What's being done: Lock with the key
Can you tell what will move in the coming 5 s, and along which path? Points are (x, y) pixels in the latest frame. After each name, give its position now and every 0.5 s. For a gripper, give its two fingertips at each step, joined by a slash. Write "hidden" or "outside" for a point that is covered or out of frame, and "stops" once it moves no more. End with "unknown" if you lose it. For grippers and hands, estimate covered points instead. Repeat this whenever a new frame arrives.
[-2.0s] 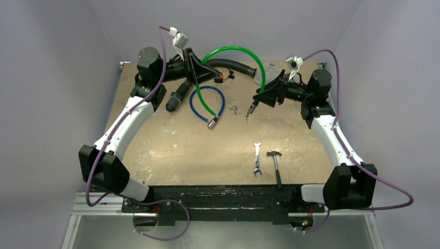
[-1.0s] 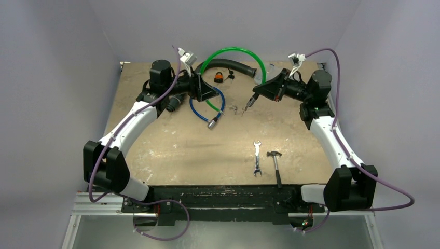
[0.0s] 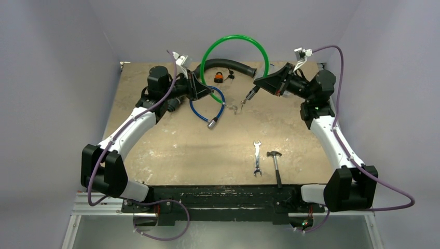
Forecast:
small silver keys on ring: (242, 106) (236, 107) (235, 107) (234, 108) (234, 108) (233, 109) (232, 109) stops
robot's left gripper: (212, 90)/(213, 90) (215, 77)/(216, 77) (220, 82)/(220, 82) stops
robot's right gripper: (255, 81)/(255, 80) (249, 86)/(249, 86) (247, 87)/(247, 87) (247, 88)/(247, 87) (246, 88)/(247, 88) (244, 90)/(244, 90) (243, 90)/(244, 90) (241, 88)/(241, 88) (239, 84)/(240, 85) (240, 82)/(241, 82) (239, 86)/(239, 86)

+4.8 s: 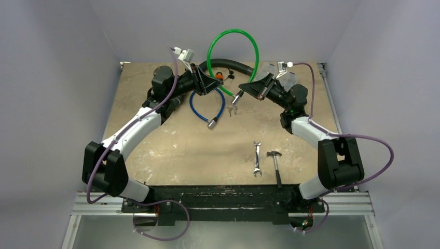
green cable lock: (233, 65) (231, 65) (236, 61) (238, 58) stops
robot's left gripper: (221, 81)/(223, 82) (221, 82)/(226, 86) (220, 95)/(224, 101) (228, 100)/(231, 105) (230, 99)/(232, 102) (232, 100)/(232, 100) (234, 101)/(234, 101) (234, 105)/(234, 105) stops
robot's right gripper: (239, 85)/(240, 86) (239, 86)/(239, 86) (242, 82)/(242, 83) (243, 80)/(243, 80) (243, 80)/(243, 81) (244, 80)/(244, 80) (246, 79)/(245, 79) (246, 80)/(246, 80) (247, 79)/(246, 79) stops

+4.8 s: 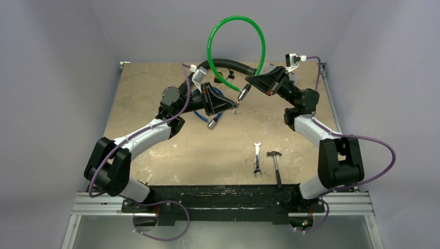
green cable lock: (236, 56) (236, 58) (236, 59) (266, 37) (265, 38) (261, 49) (258, 55) (255, 58) (248, 65) (219, 102) (194, 137)
small silver keys on ring: (236, 107) (236, 107) (236, 107) (237, 124) (234, 134) (234, 144) (236, 148) stops
robot's left gripper: (236, 106)/(236, 106) (236, 106)/(236, 106) (236, 108)/(236, 108) (236, 125)/(236, 125) (232, 134)/(232, 134) (232, 146)/(232, 146) (237, 148)/(237, 148) (236, 145)/(239, 147) (220, 121)/(229, 128) (176, 94)/(187, 93) (175, 93)/(186, 92)
robot's right gripper: (248, 77)/(248, 77) (248, 77)/(247, 77) (248, 78)/(247, 78) (265, 61)/(265, 61) (265, 61)/(265, 62) (263, 75)/(263, 75) (262, 78)/(262, 78) (261, 81)/(261, 81) (260, 86)/(259, 86) (226, 116)/(227, 116) (213, 149)/(213, 148)

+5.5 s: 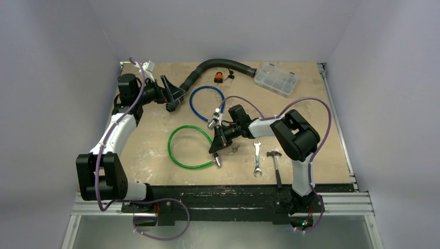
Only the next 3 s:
robot's right gripper: (210, 152)/(211, 152) (207, 151)/(211, 150) (205, 144)/(213, 141) (204, 144)/(213, 140) (201, 149)/(213, 142) (201, 148)/(215, 137) (207, 131)/(221, 121)

